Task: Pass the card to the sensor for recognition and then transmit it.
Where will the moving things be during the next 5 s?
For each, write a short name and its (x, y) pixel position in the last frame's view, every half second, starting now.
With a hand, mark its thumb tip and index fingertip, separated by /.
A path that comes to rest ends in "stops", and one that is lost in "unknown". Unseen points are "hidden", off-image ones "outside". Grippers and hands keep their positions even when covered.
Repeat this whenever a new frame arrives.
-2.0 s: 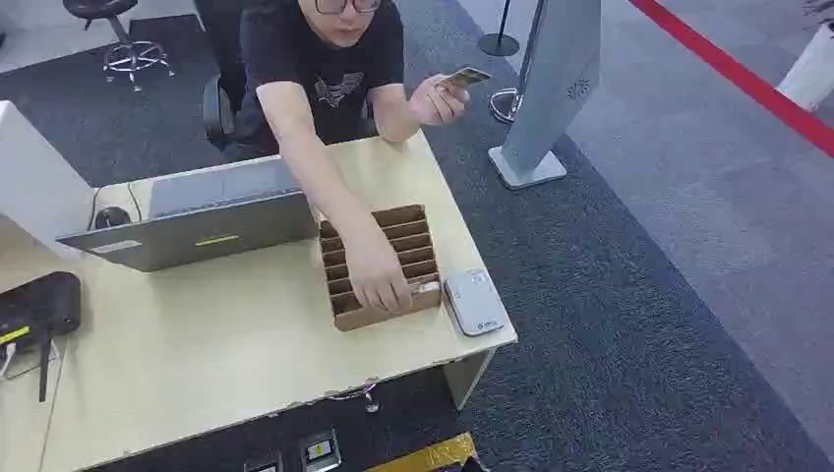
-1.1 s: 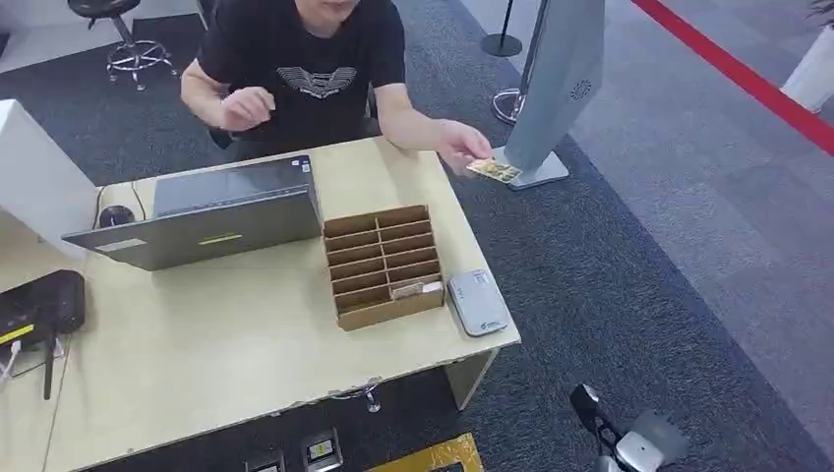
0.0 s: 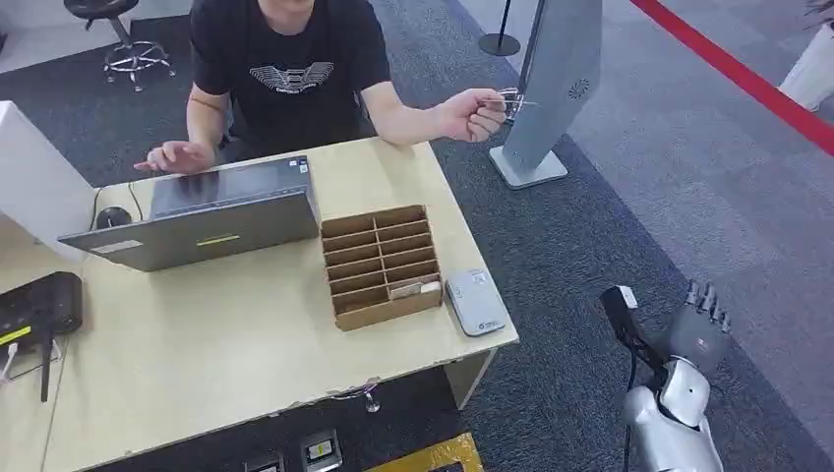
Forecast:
yellow patterned card: (512, 102) (512, 123) (476, 85) (435, 46) (440, 80) (427, 117) (406, 151) (389, 186) (387, 217) (398, 226) (406, 220)
human hand on the left: (190, 154) (190, 153) (198, 150) (213, 159) stops
human hand on the right: (500, 98)/(504, 112) (503, 113)/(506, 129) (473, 74)/(482, 91) (430, 47)/(449, 53) (439, 76)/(451, 85) (427, 109)/(439, 119) (406, 140)/(421, 148) (388, 170)/(405, 176) (386, 196)/(399, 196) (397, 208)/(407, 205) (393, 177)/(409, 184)
robot hand: (655, 329)/(693, 282) (676, 284)/(727, 222) (669, 275)/(726, 227) (589, 258)/(634, 198) (441, 253)/(488, 178) (397, 246)/(437, 166) (384, 237)/(414, 156) (377, 231)/(397, 148) (390, 240)/(404, 152) (395, 239)/(401, 168) (399, 224)/(400, 202)

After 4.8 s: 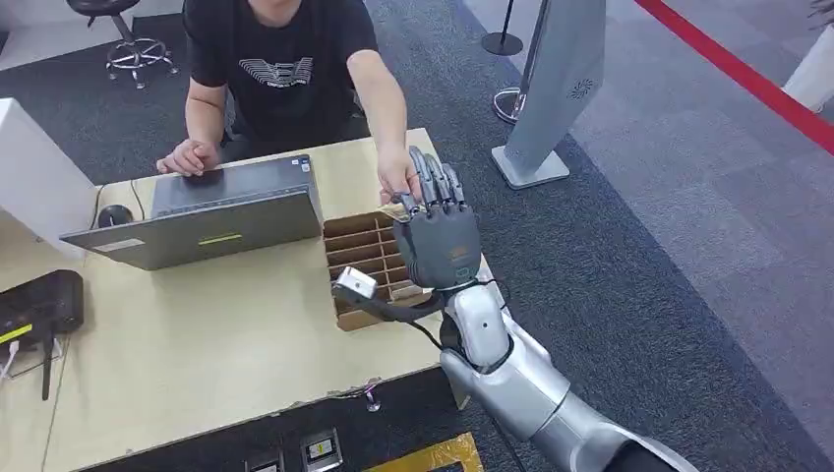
human hand on the right: (400, 197)/(412, 200) (383, 146)/(405, 162) (355, 158)/(366, 173) (338, 166)/(343, 180) stops
robot hand: (397, 222)/(399, 197) (401, 227)/(401, 210) (436, 233)/(432, 221) (467, 247)/(461, 238) (472, 274)/(467, 266) (452, 308)/(448, 299) (458, 318)/(454, 307) (469, 302)/(465, 290) (481, 297)/(476, 286) (495, 304)/(490, 293) (504, 311)/(500, 301)

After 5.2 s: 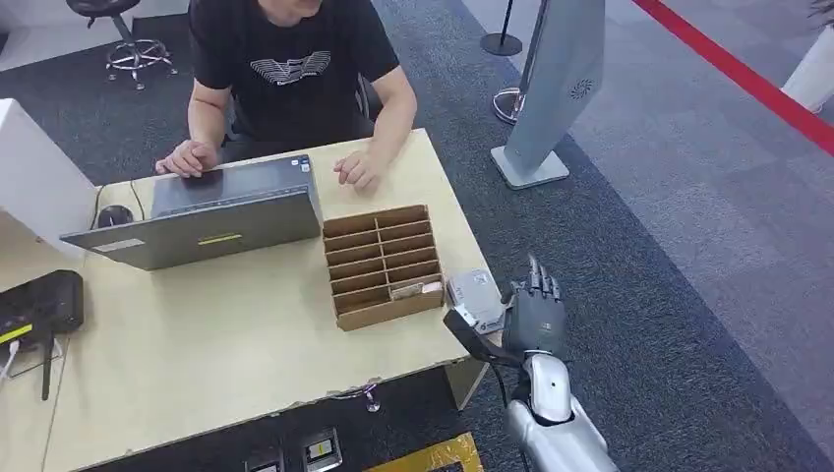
yellow patterned card: hidden (495, 319) (508, 262) (515, 211) (491, 184) (440, 171) (378, 184) (358, 190) (364, 169) stops
human hand on the right: (335, 167)/(341, 181) (335, 167)/(341, 181) (339, 163)/(344, 179) (346, 150)/(350, 168) (385, 131)/(397, 151) (402, 142)/(416, 165) (347, 154)/(356, 175) (334, 165)/(343, 186) (353, 152)/(362, 168) (361, 150)/(368, 164) (360, 156)/(367, 169)
robot hand: (507, 314)/(503, 305) (503, 310)/(498, 301) (509, 265)/(502, 253) (510, 223)/(502, 210) (486, 198)/(477, 183) (434, 185)/(426, 168) (373, 200)/(361, 182) (347, 222)/(340, 190) (334, 239)/(344, 171) (336, 273)/(340, 190) (347, 318)/(332, 235)

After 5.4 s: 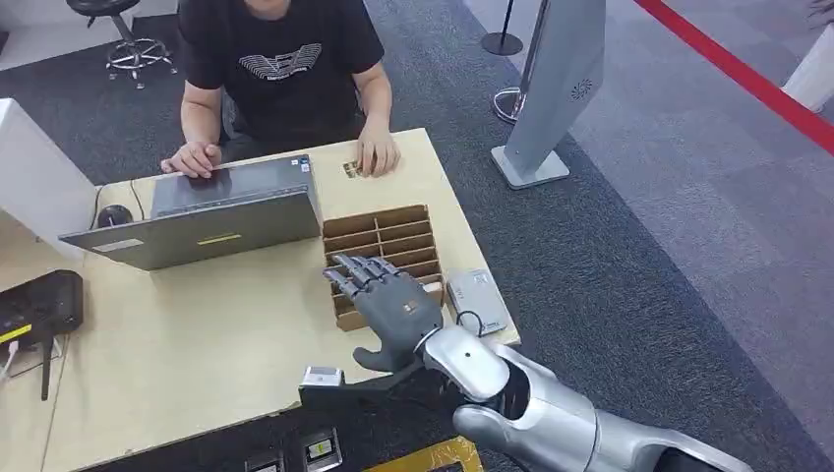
robot hand: (357, 353)/(326, 271) (366, 337)/(345, 257) (377, 326)/(366, 247) (397, 331)/(390, 258) (409, 334)/(404, 263) (409, 326)/(404, 254) (402, 300)/(398, 223) (395, 299)/(390, 226) (398, 305)/(391, 232) (401, 312)/(393, 238) (404, 316)/(395, 243)

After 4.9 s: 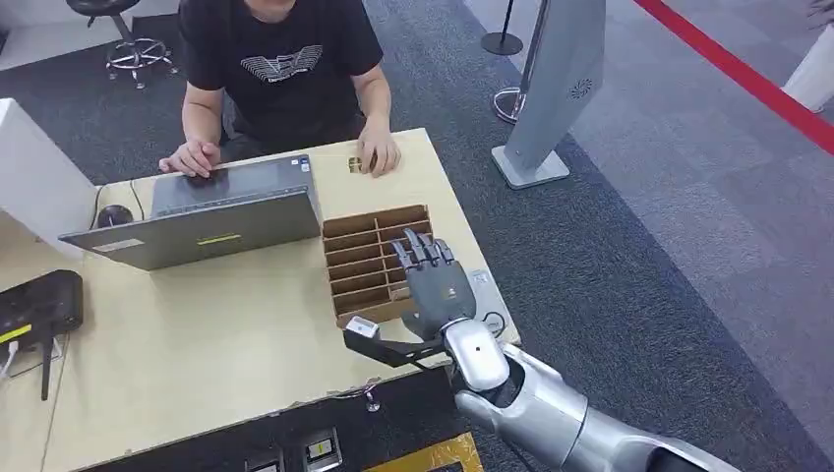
pale beige card: (407, 291) (407, 291) (407, 291) (407, 291) (407, 291) (410, 292) (410, 284) (407, 271) (405, 258) (391, 232) (367, 202)
human hand on the right: (360, 158)/(365, 171) (360, 158)/(365, 171) (360, 158)/(365, 171) (360, 158)/(365, 171) (360, 158)/(365, 171) (360, 158)/(365, 171) (359, 158)/(365, 171) (359, 159)/(365, 172) (358, 159)/(365, 172) (358, 132)/(364, 150) (353, 124)/(354, 147)
robot hand: (404, 317)/(395, 243) (405, 314)/(397, 245) (406, 311)/(399, 247) (407, 309)/(401, 251) (411, 306)/(407, 264) (415, 302)/(412, 276) (416, 292)/(413, 273) (416, 279)/(412, 262) (415, 266)/(411, 250) (395, 237)/(391, 222) (372, 204)/(369, 191)

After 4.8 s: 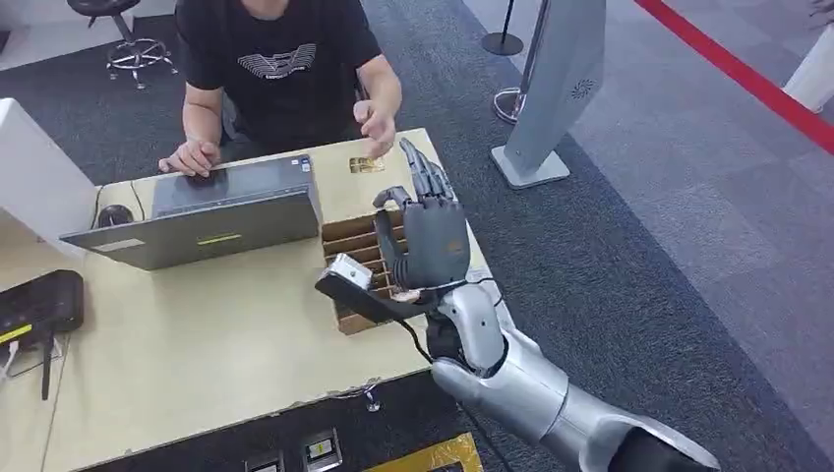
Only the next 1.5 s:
pale beige card: (380, 214) (347, 184) (356, 184) (358, 130)
human hand on the right: (358, 112)/(364, 133) (345, 142)/(340, 167) (354, 156)/(338, 193) (371, 126)/(379, 134)
robot hand: (380, 216)/(377, 202) (360, 186)/(357, 173) (349, 192)/(347, 179) (328, 222)/(345, 141)

